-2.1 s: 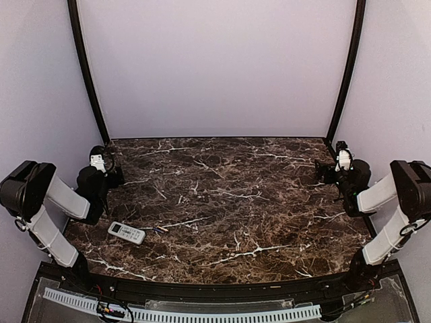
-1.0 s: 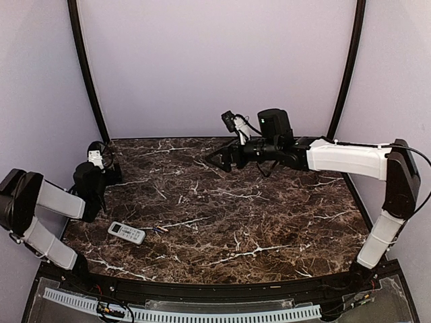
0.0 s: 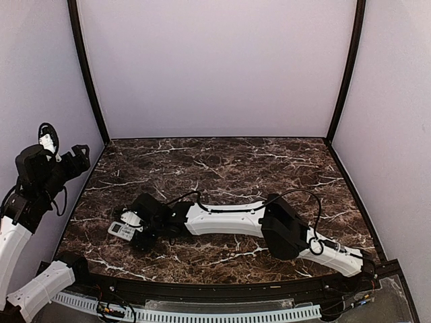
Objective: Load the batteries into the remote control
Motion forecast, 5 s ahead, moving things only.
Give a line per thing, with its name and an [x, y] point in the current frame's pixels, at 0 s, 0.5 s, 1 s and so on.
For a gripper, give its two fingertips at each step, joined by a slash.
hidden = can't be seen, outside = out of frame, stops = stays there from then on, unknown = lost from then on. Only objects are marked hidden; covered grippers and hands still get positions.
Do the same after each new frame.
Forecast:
white remote control: [127, 233] [125, 233] [121, 237] [120, 241] [120, 242] [119, 243] [127, 247] [149, 251] [175, 253] [188, 251] [199, 242]
robot's left gripper: [67, 158]/[88, 147] [66, 159]/[88, 150] [67, 160]/[89, 153] [65, 156]/[89, 155] [67, 155]/[92, 155] [70, 156]/[95, 157] [69, 155]/[94, 156] [70, 156]/[95, 158] [76, 156]/[99, 161] [85, 157]/[105, 165] [121, 179]/[131, 200]
robot's right gripper: [132, 244]/[142, 220] [133, 244]/[138, 227] [132, 247]/[134, 234] [128, 234]/[131, 225] [122, 248]/[130, 225] [125, 252]/[131, 235] [131, 254]/[135, 242] [157, 263]/[160, 251] [186, 264]/[190, 252] [197, 257]/[202, 248] [206, 249]/[212, 243]

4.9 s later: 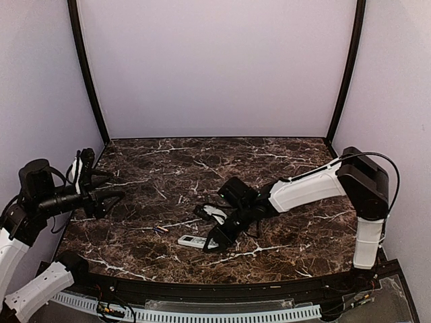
white remote control: [198, 243] [203, 237] [204, 234] [206, 230] [208, 228] [209, 226] [213, 202] [213, 178] stops
robot's left gripper: [114, 176]/[125, 194] [170, 214]/[172, 239] [197, 220]/[195, 241] [203, 220]/[201, 235] [205, 224]/[203, 233] [205, 223]/[204, 230] [205, 206]/[206, 213] [208, 179]/[209, 183] stops
robot's right gripper: [206, 250]/[211, 243] [210, 243]/[216, 238] [211, 239]/[216, 235] [211, 235]/[216, 232] [213, 232]/[218, 230] [213, 230]/[220, 228] [225, 192]/[233, 184] [234, 173]/[234, 162] [223, 170]/[221, 162] [217, 175]/[215, 169] [215, 175]/[213, 172]

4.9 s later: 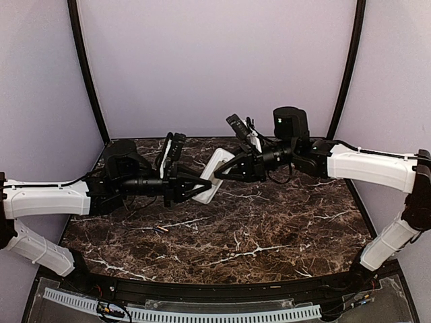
white remote control: [213, 176] [212, 176] [210, 166] [208, 165] [207, 164] [206, 162] [207, 166] [206, 171] [209, 173] [215, 177] [218, 175]
grey battery cover: [218, 171] [217, 170] [214, 162] [212, 160] [211, 160] [210, 158] [211, 162] [211, 167] [214, 170] [220, 173] [223, 172]
robot's left gripper: [210, 180]/[210, 184] [208, 175]/[211, 189] [193, 161]/[204, 191] [194, 168]/[205, 193] [193, 165]/[205, 187] [192, 167]/[202, 183] [193, 171]/[203, 186] [193, 176]/[202, 190] [194, 178]/[204, 194] [203, 188]/[207, 201] [211, 194]/[212, 198]
robot's right gripper: [215, 175]/[213, 172] [214, 174]/[213, 171] [212, 161]/[213, 160] [210, 160]/[211, 161] [209, 159]/[211, 160] [208, 158]/[209, 159] [210, 160]/[213, 162] [210, 167]/[212, 168] [209, 172]/[210, 172] [221, 176]/[219, 174] [220, 179]/[218, 175]

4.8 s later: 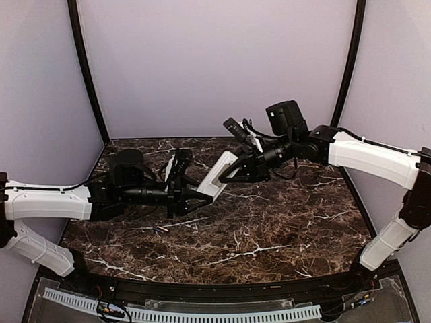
white remote control: [218, 177] [218, 171] [208, 166] [208, 167] [208, 168] [206, 169] [204, 172] [200, 177] [194, 177] [193, 177] [198, 183]
grey battery cover: [223, 174] [223, 169] [214, 162] [213, 163] [214, 164] [213, 166] [210, 169] [206, 175] hidden hidden hidden
robot's left gripper: [210, 190]/[212, 198] [210, 189]/[211, 193] [204, 184]/[207, 187] [204, 184]/[207, 187] [204, 185]/[207, 188] [203, 187]/[205, 190] [200, 189]/[203, 192] [196, 193]/[199, 197] [191, 197]/[194, 201] [187, 191]/[191, 194] [193, 191]/[196, 195]
robot's right gripper: [220, 180]/[219, 176] [222, 182]/[220, 167] [225, 175]/[228, 151] [221, 170]/[225, 146] [217, 170]/[221, 150] [214, 171]/[217, 153] [212, 177]/[215, 159] [208, 183]/[210, 167] [209, 193]/[212, 178] [213, 212]/[216, 197] [225, 171]/[232, 152]

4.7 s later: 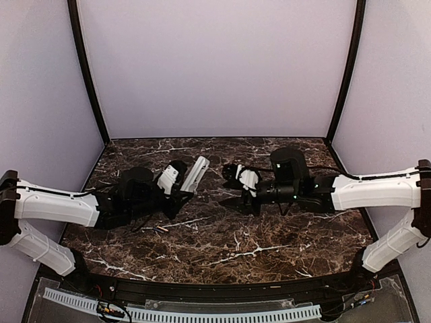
white remote control: [194, 177] [200, 186] [206, 195] [212, 203] [215, 214] [218, 225] [221, 236] [224, 245] stops
robot's left gripper: [188, 191]/[192, 194] [196, 196]/[198, 200] [204, 206]/[206, 209] [204, 214]/[206, 218] [202, 217]/[204, 220] [195, 203]/[205, 213] [172, 182]/[187, 191] [162, 179]/[179, 187] [160, 179]/[178, 188] [153, 174]/[171, 181] [129, 167]/[149, 167]
robot's right gripper: [220, 202]/[223, 186] [227, 170]/[233, 143] [231, 210]/[220, 176] [222, 208]/[211, 187] [220, 208]/[212, 193] [226, 224]/[220, 208] [230, 256]/[227, 242] [229, 253]/[229, 240] [226, 253]/[225, 236] [189, 214]/[193, 204] [162, 224]/[167, 217]

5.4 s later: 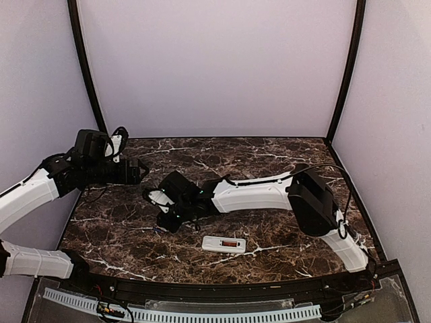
blue battery: [157, 231] [154, 235] [152, 240] [151, 241] stops
robot's left gripper: [127, 170]/[148, 170] [127, 170]/[147, 170] [125, 184]/[144, 184] [123, 179]/[143, 179] [123, 178]/[143, 179] [121, 177]/[141, 178] [121, 181]/[141, 182] [121, 181]/[141, 182] [120, 181]/[140, 181] stops
robot's right gripper: [158, 225]/[162, 221] [160, 229]/[163, 226] [162, 231]/[167, 224] [159, 228]/[164, 219] [163, 228]/[163, 227] [167, 224]/[168, 222] [152, 237]/[156, 230] [155, 242]/[159, 236] [159, 237]/[162, 232] [165, 239]/[166, 237] [187, 250]/[187, 248]

